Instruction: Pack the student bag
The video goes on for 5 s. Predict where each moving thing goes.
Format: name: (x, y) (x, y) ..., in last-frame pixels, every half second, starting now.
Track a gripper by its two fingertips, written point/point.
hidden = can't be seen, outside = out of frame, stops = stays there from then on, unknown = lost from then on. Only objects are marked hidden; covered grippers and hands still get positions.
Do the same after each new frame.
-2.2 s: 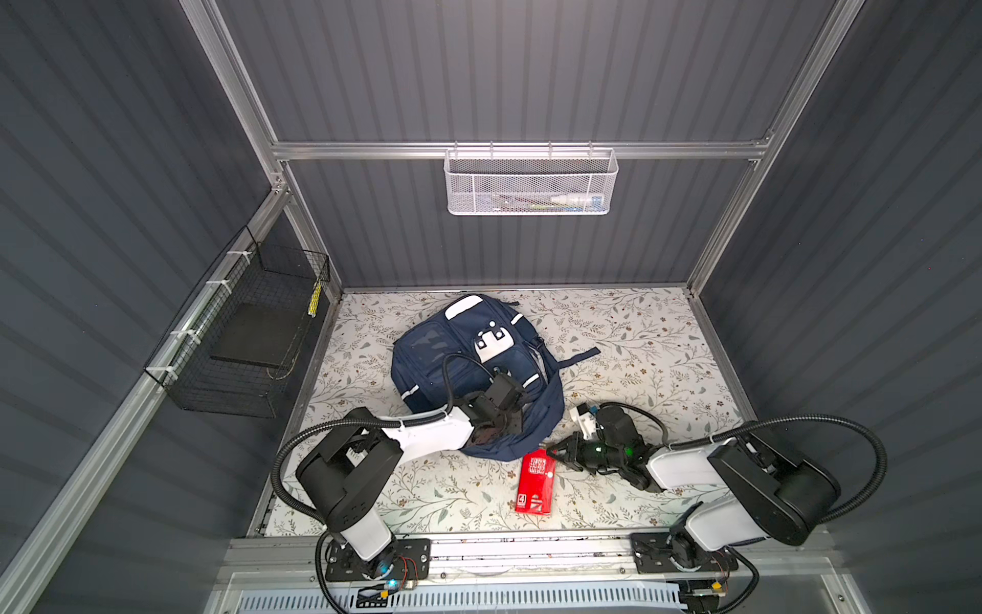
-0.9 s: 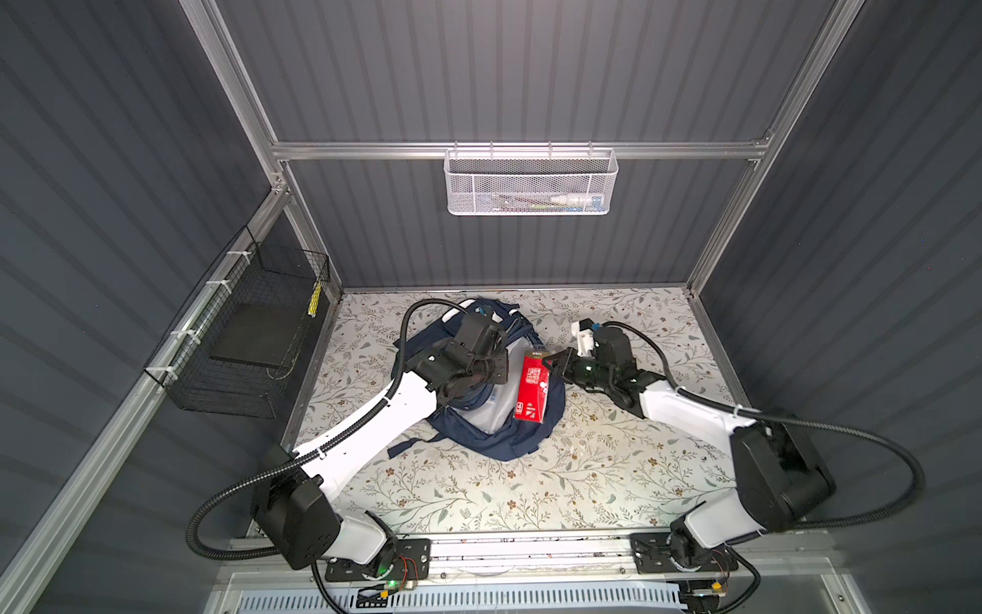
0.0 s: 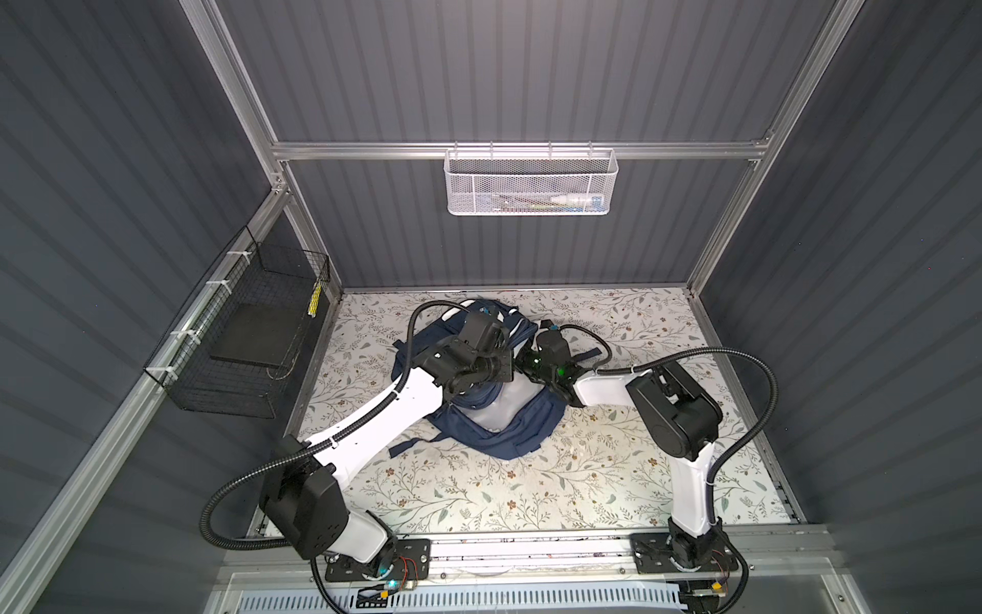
left gripper: (511, 368)/(508, 375) (522, 375)/(519, 385) (533, 382)/(530, 395) (497, 387)/(496, 398) (452, 392)/(455, 398) (463, 397)/(466, 401) stops
right gripper: (513, 359)/(514, 367) (538, 372)/(541, 388) (563, 386)/(568, 410) (535, 415)/(543, 439) (495, 447)/(506, 466) (470, 444)/(482, 460) (467, 430)/(475, 443) (472, 421)/(477, 430) (487, 428)/(492, 436) (502, 433)/(507, 441) (480, 431)/(486, 441)

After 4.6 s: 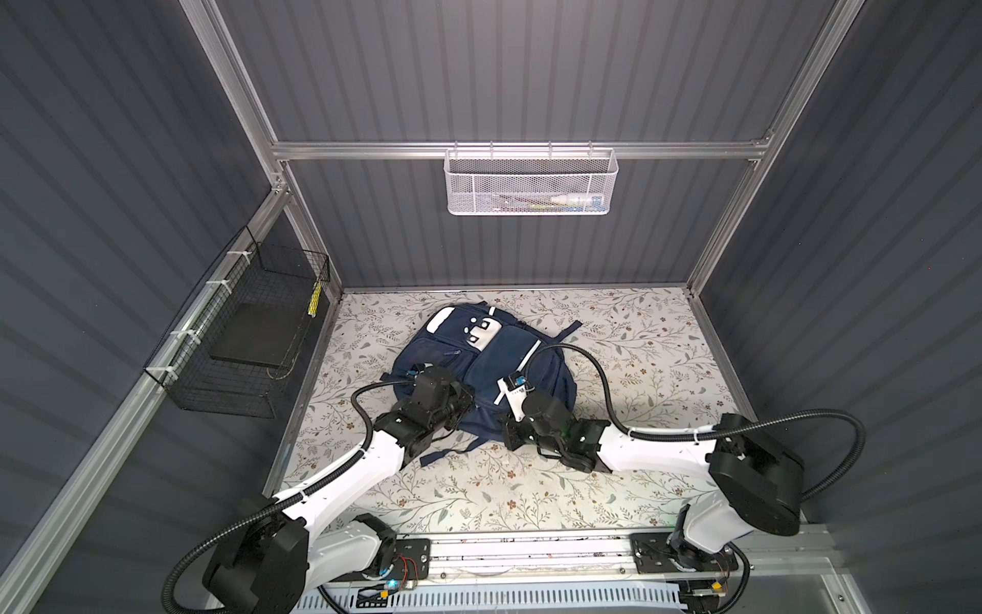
left gripper: (469, 396)/(473, 401) (468, 393)/(471, 397) (467, 392)/(470, 397) (468, 396)/(471, 400) (471, 397)/(474, 402) (480, 396)/(483, 401) (483, 396)/(486, 401) (482, 394)/(485, 399) (477, 396)/(480, 400) (451, 380)/(454, 386) (469, 413)/(471, 418)
right gripper: (505, 434)/(509, 442) (479, 429)/(485, 438) (480, 421)/(485, 429) (511, 428)/(516, 435) (521, 433)/(525, 440) (498, 434)/(502, 441) (502, 432)/(507, 438) (528, 439)/(532, 445) (551, 430)/(555, 436) (505, 433)/(511, 442) (485, 431)/(491, 441)

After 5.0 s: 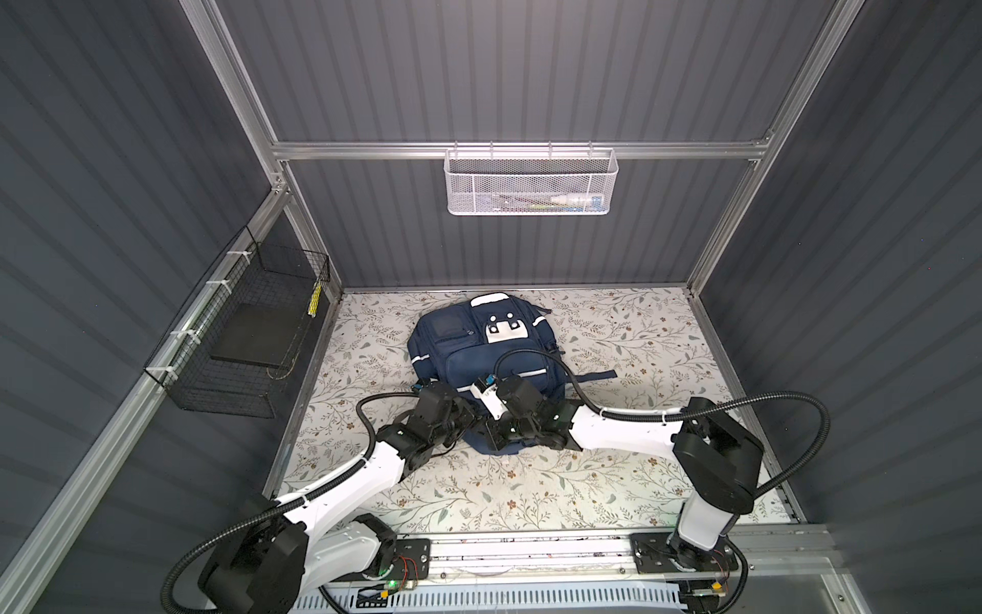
navy blue backpack: (488, 367) (483, 373) (479, 376) (493, 372) (493, 370) (490, 369) (486, 368) (507, 371) stops
left gripper: (469, 413)/(471, 418) (466, 413)/(468, 418) (456, 410)/(457, 414) (439, 402)/(441, 407) (459, 409)/(461, 414) (454, 416)/(455, 421) (445, 419)/(446, 423) (495, 423)/(497, 429) (498, 384)/(501, 408) (448, 377)/(455, 397) (427, 373)/(432, 394)
right gripper: (485, 431)/(491, 441) (523, 425)/(528, 431) (548, 407)/(552, 414) (504, 421)/(511, 431) (489, 430)/(496, 439) (511, 420)/(516, 427) (538, 392)/(541, 398) (575, 369)/(577, 375) (611, 369)/(610, 390) (635, 372)/(630, 395) (639, 365)/(634, 390)

